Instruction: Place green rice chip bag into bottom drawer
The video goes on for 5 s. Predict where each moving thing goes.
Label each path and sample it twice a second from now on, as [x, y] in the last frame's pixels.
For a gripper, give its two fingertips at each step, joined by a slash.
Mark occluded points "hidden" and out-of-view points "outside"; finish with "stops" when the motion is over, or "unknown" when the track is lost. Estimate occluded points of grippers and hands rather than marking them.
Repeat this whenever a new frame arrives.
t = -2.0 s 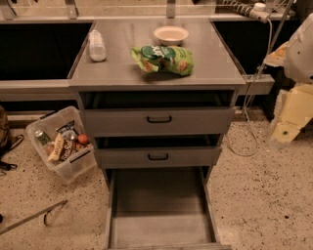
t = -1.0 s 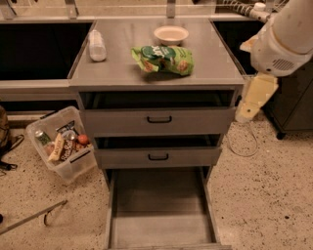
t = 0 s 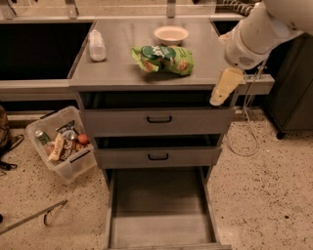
green rice chip bag: [163, 60] [163, 60] [163, 60] [163, 60] [164, 59] [164, 58] [163, 61] [152, 68] [143, 78] [145, 84] [152, 113]
robot gripper: [215, 103]/[219, 38] [195, 88]/[197, 27] [175, 76]/[173, 17] [167, 78]/[164, 26] [164, 73]/[160, 35] [162, 66]/[159, 45] [162, 62]/[158, 50] [155, 69]/[151, 54] [147, 78]/[145, 62] [148, 85]/[146, 68] [155, 114]/[154, 99]

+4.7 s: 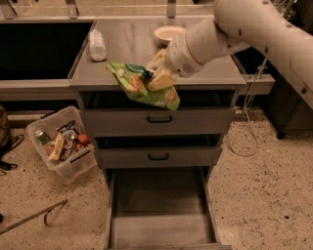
green rice chip bag: [145, 86] [156, 127] [158, 154] [162, 162] [169, 178] [174, 196] [174, 202] [173, 211] [171, 223] [168, 226] [167, 218]
robot gripper: [149, 87]/[146, 70] [159, 128]/[158, 113] [160, 154]/[161, 139] [164, 162]/[165, 148] [170, 179]/[171, 167] [175, 197]/[176, 186] [174, 203]/[176, 192] [173, 211]/[175, 201] [169, 221]/[171, 212] [165, 222]/[168, 214] [164, 215]/[167, 208]

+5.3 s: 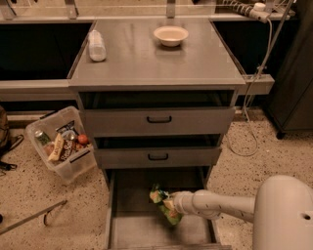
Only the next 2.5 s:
robot gripper: [164, 202]/[167, 195] [164, 200]/[167, 193] [162, 202]/[165, 196] [162, 202]/[165, 196] [161, 205]/[165, 195] [159, 208]/[164, 193]

